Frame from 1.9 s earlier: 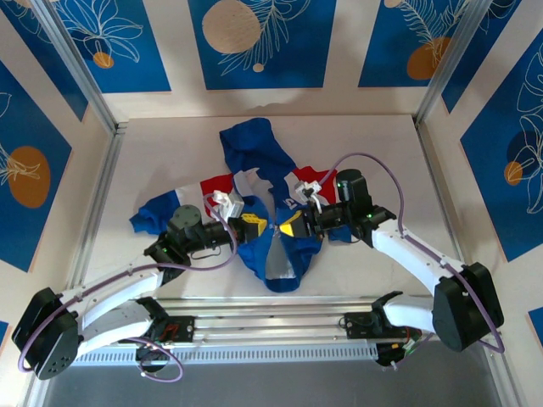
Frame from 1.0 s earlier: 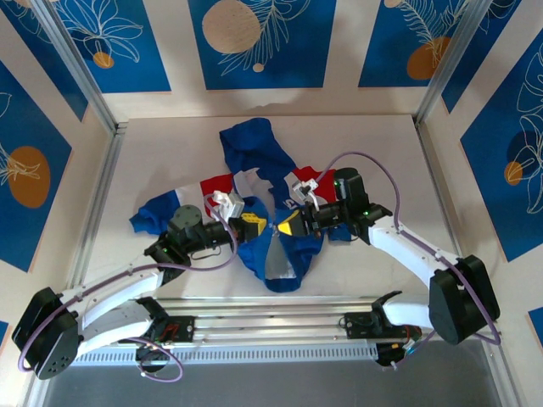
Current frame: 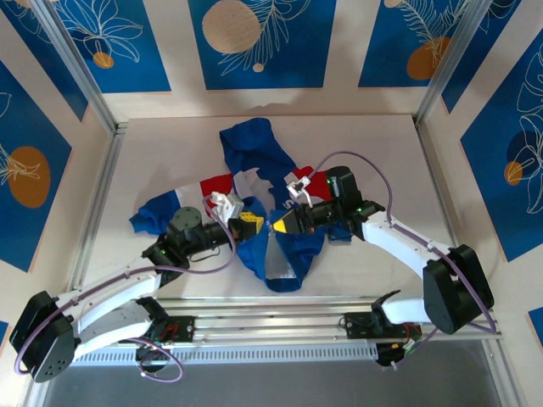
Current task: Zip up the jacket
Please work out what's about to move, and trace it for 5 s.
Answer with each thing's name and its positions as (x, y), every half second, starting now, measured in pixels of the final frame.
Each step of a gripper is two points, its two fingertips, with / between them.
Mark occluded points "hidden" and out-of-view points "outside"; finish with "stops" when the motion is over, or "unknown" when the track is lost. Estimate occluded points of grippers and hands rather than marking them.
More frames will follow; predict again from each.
robot's left gripper: (262, 219)/(263, 220) (260, 217)/(260, 217) (260, 217)/(260, 218) (261, 218)/(261, 218) (262, 220)/(263, 220) (264, 226)/(265, 227) (266, 233)/(266, 233) (265, 233)/(265, 233) (266, 234)/(266, 234) (255, 238)/(263, 242) (245, 237)/(253, 238)
robot's right gripper: (274, 227)/(274, 226) (274, 226)/(274, 226) (274, 224)/(274, 224) (274, 224)/(274, 224) (275, 222)/(275, 221) (277, 224)/(278, 224) (279, 232)/(279, 232) (278, 231)/(278, 231) (277, 231)/(277, 231) (273, 237)/(273, 237) (273, 238)/(273, 238)

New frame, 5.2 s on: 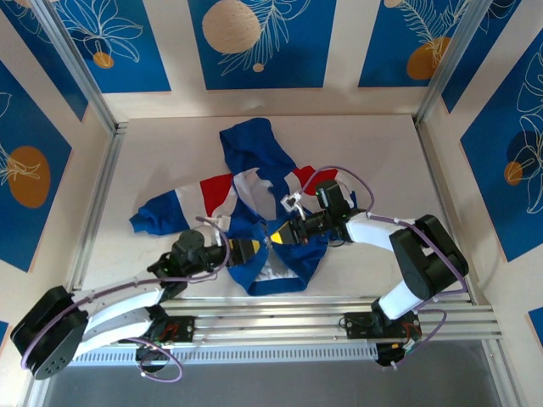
robot's left gripper: (250, 244)/(258, 244) (260, 240)/(265, 239) (263, 241)/(263, 241) (261, 244)/(261, 244) (260, 251)/(260, 251) (248, 250)/(256, 250) (249, 247)/(255, 246) (256, 243)/(257, 243) (257, 248)/(257, 248) (253, 256)/(253, 256) (257, 252)/(257, 252)

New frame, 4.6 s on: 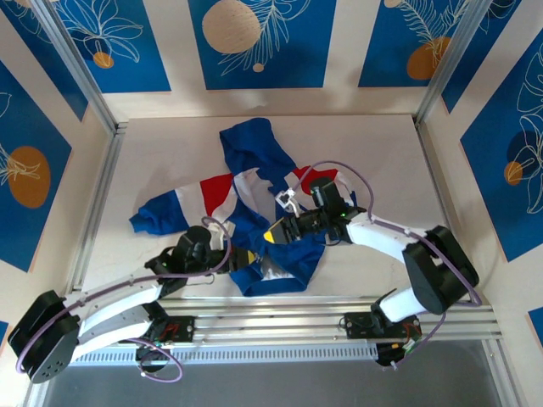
robot's left gripper: (252, 257)/(252, 257) (258, 251)/(258, 251) (259, 254)/(259, 254) stops
robot's right gripper: (265, 236)/(269, 232) (270, 250)/(275, 247) (269, 259)/(276, 254) (263, 264)/(271, 259) (266, 260)/(269, 259) (267, 258)/(271, 255) (266, 260)/(272, 257) (270, 259)/(271, 259) (270, 262)/(274, 258) (266, 264)/(273, 257) (270, 257)/(271, 255)

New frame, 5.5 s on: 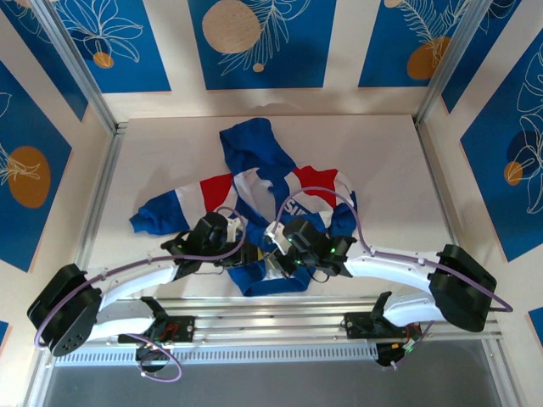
robot's left gripper: (260, 256)/(260, 256) (261, 257)/(261, 257) (258, 257)/(259, 257) (255, 256)/(255, 256) (258, 260)/(258, 260) (258, 260)/(258, 260) (257, 260)/(257, 260) (254, 259)/(255, 259) (250, 268)/(250, 268) stops
robot's right gripper: (272, 257)/(272, 257) (273, 257)/(273, 256) (272, 255)/(272, 254) (268, 255)/(268, 255) (270, 255)/(271, 255) (269, 249)/(269, 249) (269, 240)/(269, 240) (269, 236)/(269, 236) (271, 226)/(271, 226) (266, 259)/(268, 248) (261, 268)/(261, 258)

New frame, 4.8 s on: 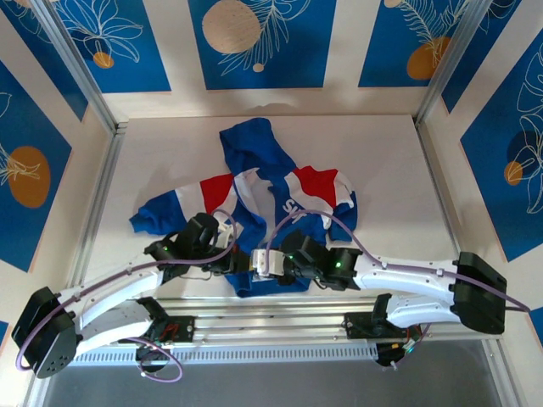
robot's left gripper: (253, 266)/(253, 266) (252, 266)/(252, 266) (251, 266)/(252, 266) (251, 266)/(252, 266) (250, 266)/(251, 266) (248, 267)/(249, 266) (246, 270)/(246, 270) (244, 272)/(244, 272) (240, 274)/(241, 273) (238, 275)/(238, 275) (236, 276)/(236, 275)
robot's right gripper: (263, 266)/(263, 257) (260, 268)/(261, 257) (259, 261)/(259, 256) (260, 256)/(261, 251) (261, 248)/(261, 248) (262, 241)/(262, 241) (264, 233)/(265, 232) (265, 222)/(265, 222) (263, 213)/(263, 213) (262, 203)/(263, 203) (262, 195)/(262, 195)

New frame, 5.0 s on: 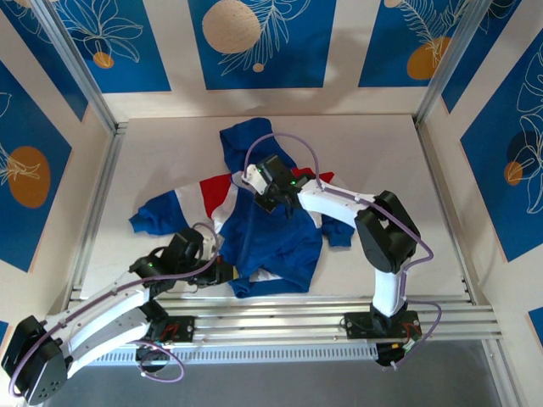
blue, red and white hooded jacket: (252, 210) (252, 210) (252, 209) (252, 209) (252, 206) (253, 200) (255, 199) stops
robot's left gripper: (236, 276)/(236, 276) (235, 277)/(235, 277) (234, 277)/(234, 277) (233, 277)/(233, 277) (233, 275)/(233, 275) (240, 264)/(240, 264) (236, 261)/(244, 259) (214, 231)/(228, 229) (169, 196)/(197, 195) (157, 213)/(187, 213) (156, 203)/(186, 204)
robot's right gripper: (262, 194)/(262, 194) (265, 185)/(266, 185) (266, 176)/(267, 176) (269, 168)/(269, 168) (267, 160)/(267, 160) (269, 149)/(269, 149) (274, 144)/(279, 140) (287, 141)/(295, 135) (324, 175)/(343, 168) (345, 195)/(373, 196) (345, 196)/(372, 197)

